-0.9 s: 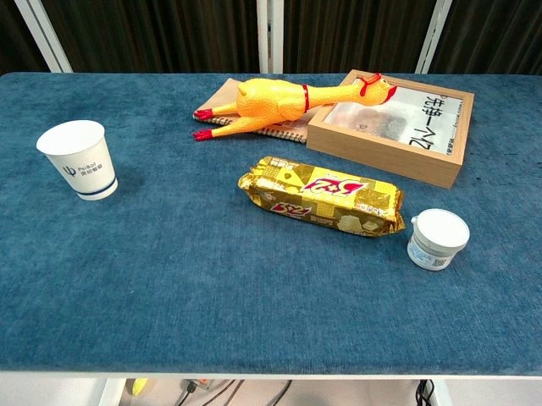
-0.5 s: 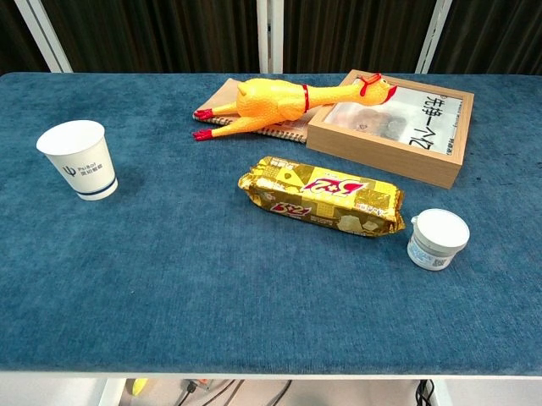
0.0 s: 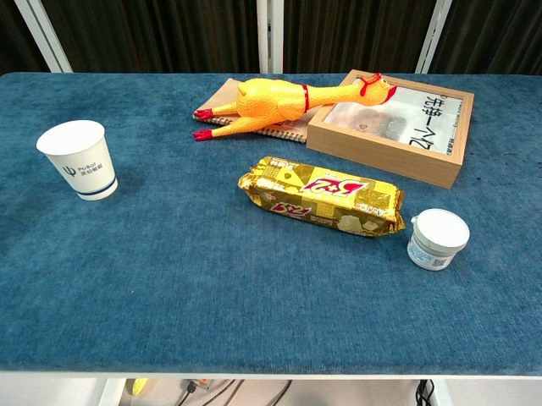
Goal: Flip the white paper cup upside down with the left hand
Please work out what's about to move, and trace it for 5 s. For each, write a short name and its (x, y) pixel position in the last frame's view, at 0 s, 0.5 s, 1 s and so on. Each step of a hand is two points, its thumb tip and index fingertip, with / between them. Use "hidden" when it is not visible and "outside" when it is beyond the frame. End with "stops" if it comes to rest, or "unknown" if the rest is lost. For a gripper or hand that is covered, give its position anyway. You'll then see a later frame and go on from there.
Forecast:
white paper cup: (80, 158) (80, 158) (80, 158) (81, 159) (94, 155) (116, 131) (115, 149) (108, 167) stops
left robot hand: outside (20, 162)/(96, 76) (65, 182)/(137, 114) (62, 185)/(117, 139) (80, 179)/(118, 142) (115, 157)/(130, 115) (118, 174)/(128, 133) (113, 193)/(130, 118) (104, 195)/(147, 110) (102, 199)/(145, 133) (115, 198)/(147, 143)

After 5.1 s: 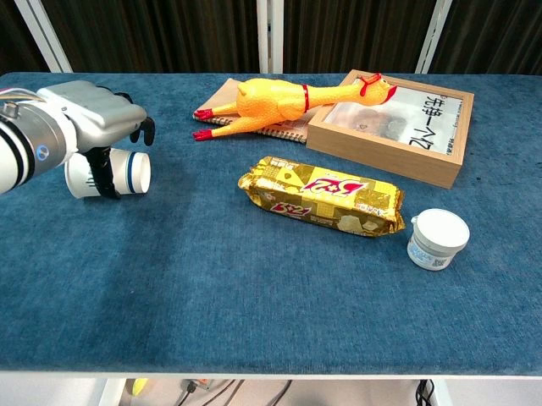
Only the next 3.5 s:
white paper cup: (107, 170) (107, 170) (104, 170) (135, 150) (130, 124) (115, 145) (104, 158) (104, 160)
left robot hand: (118, 197)/(148, 144) (133, 203)/(157, 156) (129, 196)/(147, 165) (165, 167)/(177, 134) (152, 122)/(158, 91) (131, 140)/(136, 109) (126, 153)/(132, 117) (97, 128)/(100, 67)

